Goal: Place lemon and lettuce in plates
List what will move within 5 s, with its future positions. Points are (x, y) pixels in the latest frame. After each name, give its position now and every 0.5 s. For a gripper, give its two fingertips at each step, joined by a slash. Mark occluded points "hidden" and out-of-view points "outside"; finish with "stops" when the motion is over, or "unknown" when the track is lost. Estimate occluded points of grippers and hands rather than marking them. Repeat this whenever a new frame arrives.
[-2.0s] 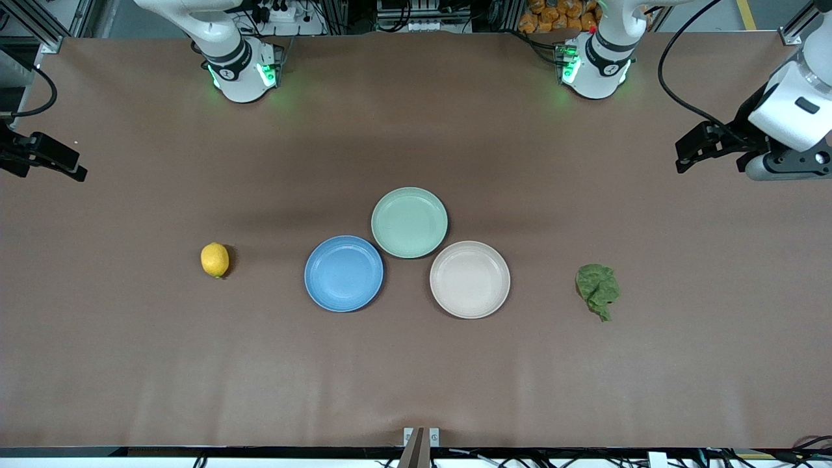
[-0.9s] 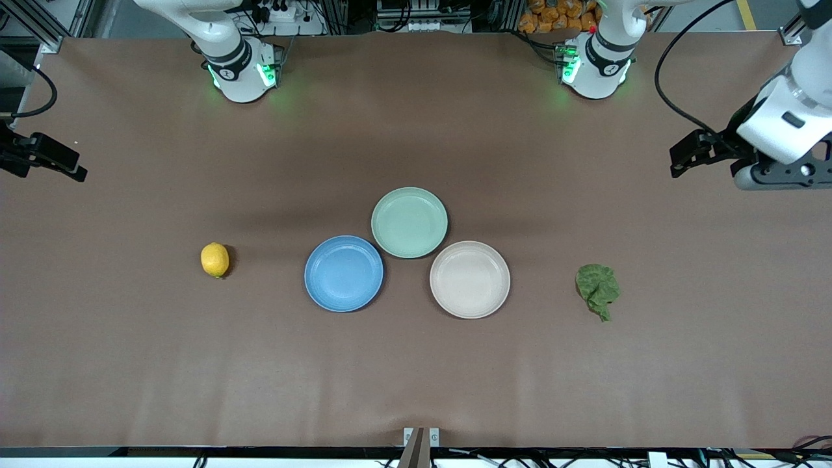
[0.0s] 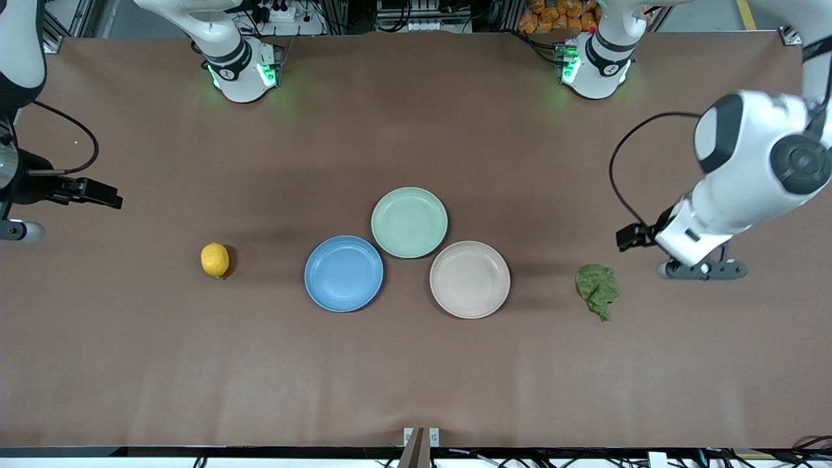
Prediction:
green lettuce leaf: (598, 289) (598, 289) (598, 289) (598, 289) (598, 289) (598, 289) (598, 289) (601, 291) (587, 287) (556, 277) (514, 269)
robot's left gripper: (623, 247)/(666, 247) (609, 271)/(649, 271) (597, 281)/(636, 281) (592, 293)/(629, 294) (580, 301)/(615, 303) (578, 295)/(612, 297) (584, 295)/(608, 297) (592, 300)/(593, 300) (580, 294)/(581, 294) (536, 281)/(537, 281) (498, 270)/(499, 270)
robot's right gripper: (71, 199)/(119, 203) (89, 208)/(135, 212) (121, 227)/(163, 230) (138, 244)/(178, 247) (160, 254)/(198, 256) (178, 258)/(213, 260) (185, 257)/(220, 258) (192, 257)/(226, 258) (199, 259)/(232, 260) (207, 260)/(228, 261) (209, 258)/(230, 259)

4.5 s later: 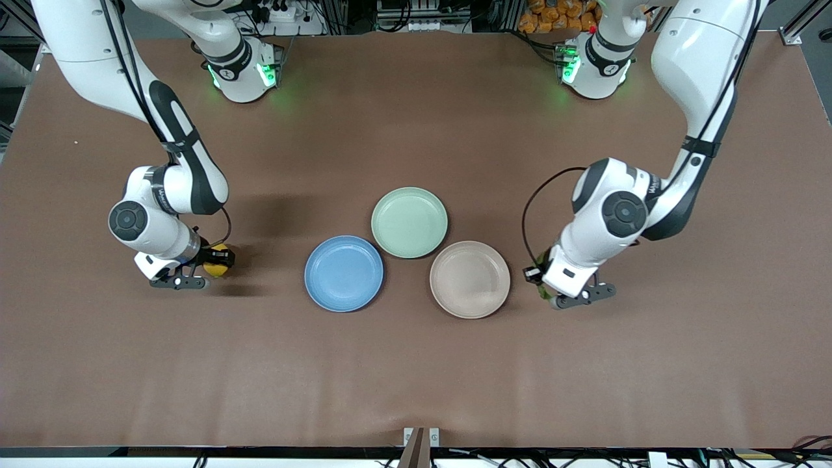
yellow lemon: (216, 260) (220, 259) (236, 263) (270, 265) (309, 266) (331, 267) (337, 269) stops
green lettuce leaf: (556, 277) (514, 269) (476, 270) (461, 271) stops
robot's left gripper: (536, 281)/(537, 281) (498, 270)/(499, 270) (470, 267)/(476, 265) (462, 273)/(490, 263) (483, 284)/(515, 273) (526, 289)/(561, 279) (573, 294)/(609, 285) (601, 272)/(641, 268) (629, 234)/(670, 231) (653, 223)/(696, 216) (680, 233)/(727, 226)
robot's right gripper: (207, 260)/(228, 261) (208, 258)/(230, 259) (221, 265)/(243, 264) (265, 270)/(287, 267) (305, 268)/(327, 266) (322, 270)/(344, 269) (329, 273)/(350, 272) (324, 273)/(357, 272) (316, 276)/(350, 275) (272, 278)/(309, 274) (226, 269)/(264, 264)

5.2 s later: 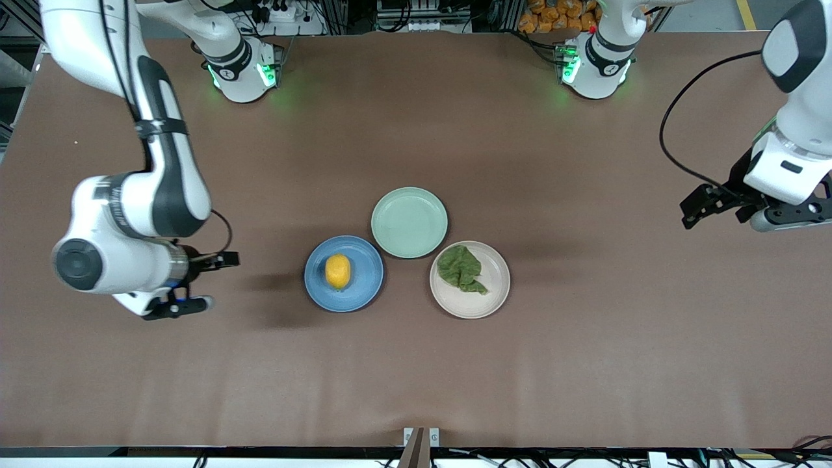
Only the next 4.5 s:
robot's left gripper: (688, 224)/(737, 218) (696, 198)/(749, 194) (699, 184)/(754, 181) (690, 173)/(744, 170) stops
robot's right gripper: (196, 266)/(234, 259) (159, 256)/(197, 249) (131, 237)/(170, 232) (112, 215)/(151, 211) (81, 203)/(122, 199) (38, 190)/(88, 186) (11, 183)/(69, 178) (9, 181)/(68, 178) stops

